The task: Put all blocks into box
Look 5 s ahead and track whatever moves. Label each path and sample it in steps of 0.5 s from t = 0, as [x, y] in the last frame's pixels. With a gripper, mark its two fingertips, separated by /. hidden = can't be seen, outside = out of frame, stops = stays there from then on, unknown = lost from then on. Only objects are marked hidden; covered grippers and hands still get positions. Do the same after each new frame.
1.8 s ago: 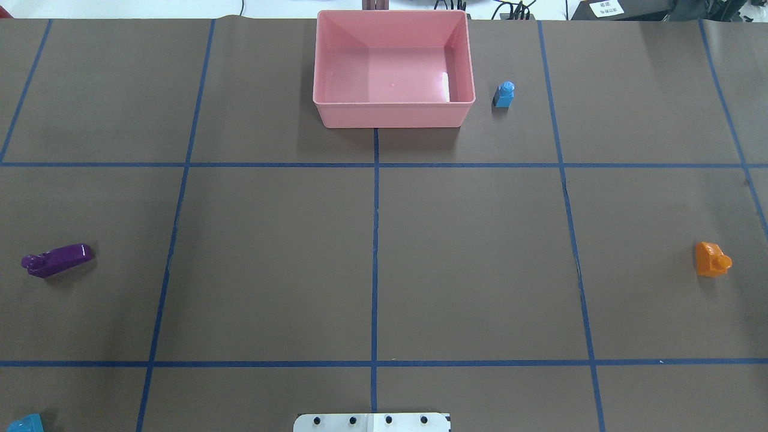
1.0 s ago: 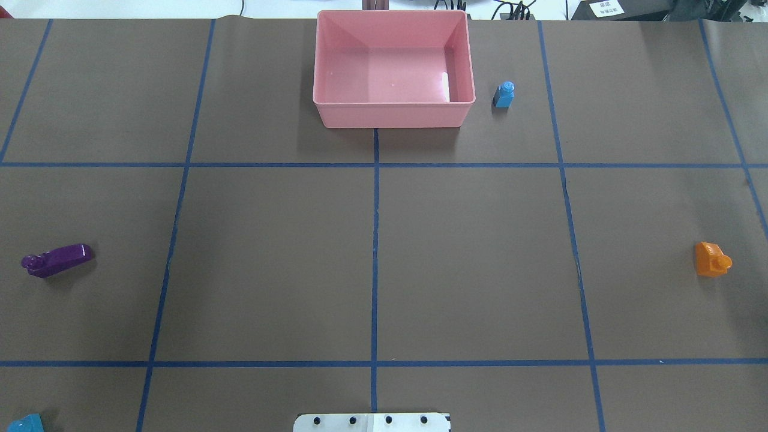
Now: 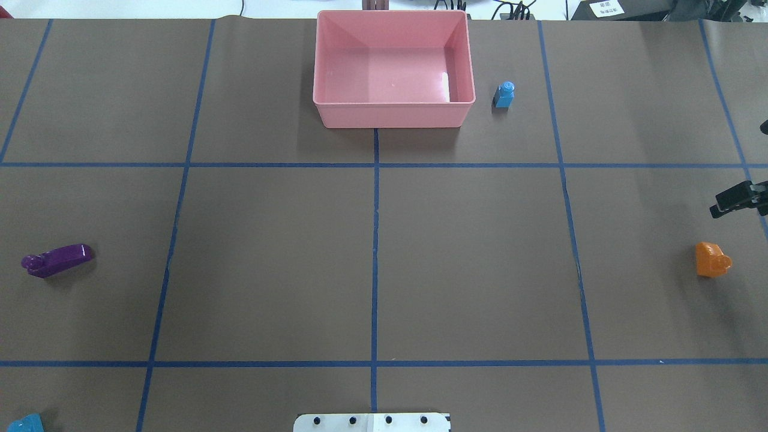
orange block: [713, 259] [713, 260] [713, 260] [712, 251] [737, 211] [725, 133] [660, 87] [580, 54] [506, 31] [469, 35] [437, 39]
robot's left gripper: outside outside outside outside outside outside outside/[16, 268] [27, 240]/[46, 276] [39, 237]/[58, 272] [44, 245]/[62, 280] [46, 252]/[64, 284]
robot's right gripper: [714, 215]/[758, 212] [690, 245]/[733, 243] [691, 266]/[727, 264] [701, 265]/[717, 264] [722, 225]/[737, 226] [713, 147]/[730, 151] [648, 81]/[667, 86] [562, 48]/[582, 53] [491, 38]/[510, 41] [453, 39]/[470, 42] [424, 45]/[440, 47]

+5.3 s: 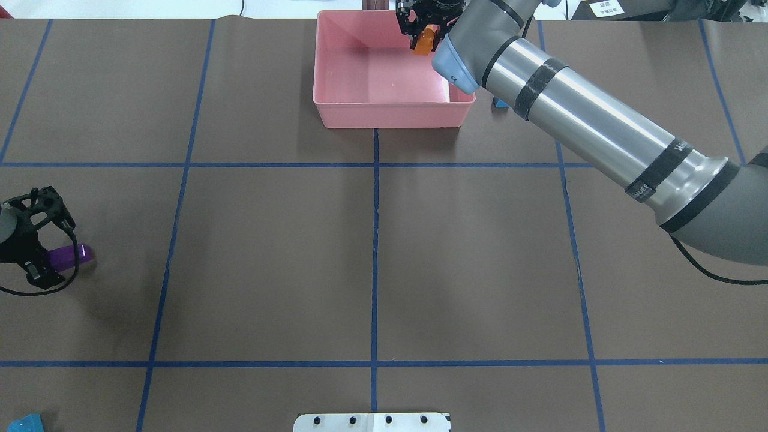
orange block: [425, 41] [405, 78] [397, 92] [397, 92] [397, 92] [397, 92] [397, 92] [398, 93] [401, 94] stops
purple block: [58, 259] [58, 254] [69, 193] [85, 99] [206, 41] [312, 28] [363, 40] [375, 48] [365, 59] [355, 69] [353, 72]
small blue block: [504, 95] [504, 95] [504, 95] [504, 95] [504, 95] [504, 95] [504, 95] [507, 88] [515, 71] [523, 53] [506, 16]
robot's left gripper: [47, 258]/[60, 283] [50, 266]/[58, 277] [45, 225]/[56, 234] [85, 118]/[101, 121] [209, 23]/[228, 19] [315, 33]/[333, 30] [364, 45]/[381, 41] [372, 50]/[389, 47] [376, 52]/[392, 49] [371, 54]/[398, 49] [353, 51]/[399, 45]
robot's right gripper: [414, 46]/[430, 47] [388, 24]/[433, 31] outside [512, 4]/[561, 4] [518, 55]/[563, 51] [501, 76]/[541, 71] [488, 87]/[525, 81] [486, 94]/[520, 88] [499, 92]/[518, 89] [515, 65]/[529, 63] [500, 4]/[516, 5]

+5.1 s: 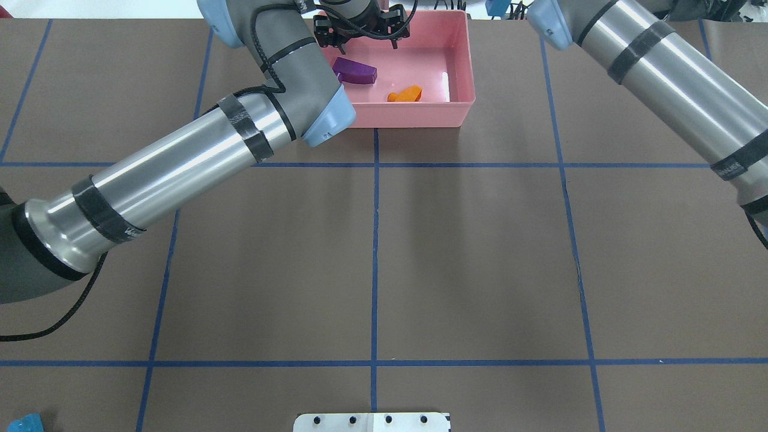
small blue block: [498, 5] [437, 21] [410, 61] [395, 86] stops
long blue block: [24, 427] [24, 427] [24, 427] [24, 427] [24, 427] hidden [24, 427] [24, 427] [27, 427] [20, 426] [20, 407]
robot's left gripper: [343, 51]/[389, 46] [244, 76]/[293, 82] [122, 155]/[174, 164] outside/[58, 245] outside/[50, 336] outside/[71, 419] outside outside outside outside outside
robot's right gripper: outside [424, 14]/[441, 14] [405, 29]/[431, 29] [398, 25]/[440, 26] [416, 36]/[460, 38] [481, 47]/[529, 49] [547, 93]/[597, 90] [596, 116]/[647, 109] [639, 128]/[691, 118] [683, 139]/[736, 126] outside

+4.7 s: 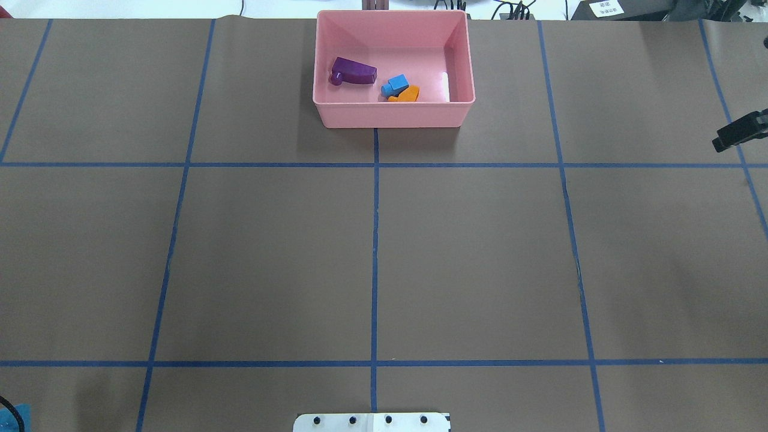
long blue block: [12, 425] [25, 394] [79, 334] [170, 249] [260, 172] [303, 146] [333, 125] [361, 88] [388, 52] [407, 42] [401, 68]
robot's left gripper: outside [9, 428]/[31, 419] [56, 359]/[74, 351] [167, 256]/[185, 247] [253, 184]/[270, 176] [296, 153]/[313, 145] [329, 130]/[345, 121] [353, 94]/[369, 85] [381, 53]/[395, 43] [399, 43]/[411, 33] [398, 43]/[414, 31]
robot's right gripper: [715, 147]/[767, 132] outside outside outside outside outside outside outside outside outside outside

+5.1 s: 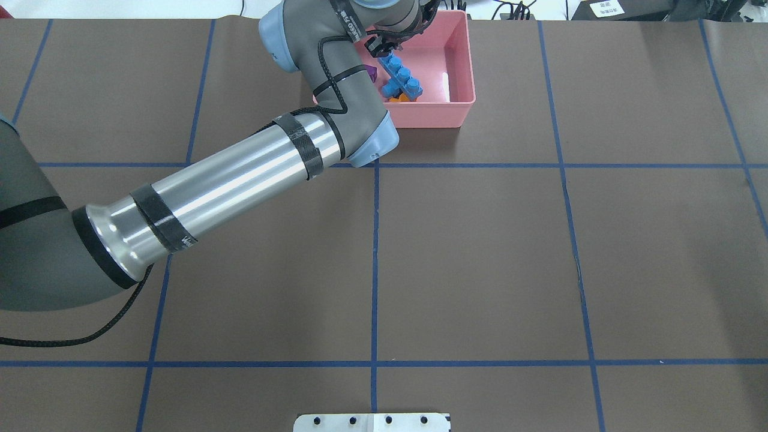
long blue block: [400, 74] [400, 69] [400, 67] [400, 67] [400, 67] [402, 65] [408, 57] stops
green block: hidden hidden [699, 51] [542, 23] [439, 28] [402, 54] [370, 86] [359, 97] stops
robot's left gripper: [398, 46]/[416, 32] [395, 51]/[434, 21] [350, 29]/[397, 8] [249, 41]/[298, 29] [166, 76]/[216, 71] [122, 102]/[173, 100] [63, 122]/[117, 123] outside/[4, 130] outside outside outside
robot's right gripper: outside outside [685, 32]/[707, 37] [513, 4]/[533, 9] [426, 14]/[443, 17] [400, 35]/[417, 37] [392, 21]/[438, 20] [480, 3]/outside [623, 56]/[668, 46] [714, 136]/[755, 127] outside

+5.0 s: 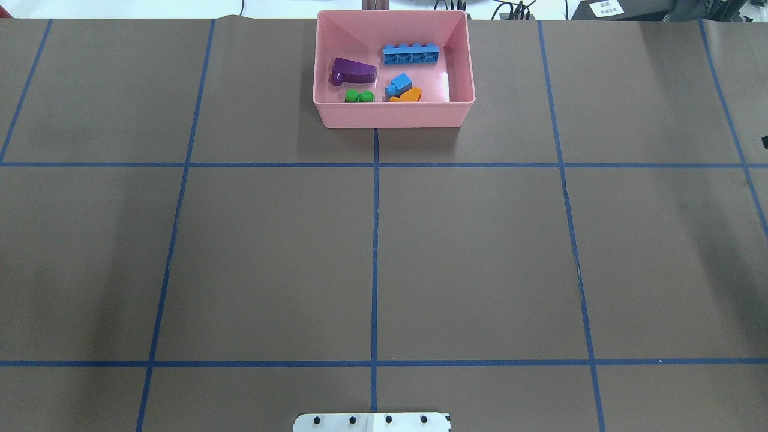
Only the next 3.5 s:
robot's right gripper: [767, 145]/outside outside outside stops

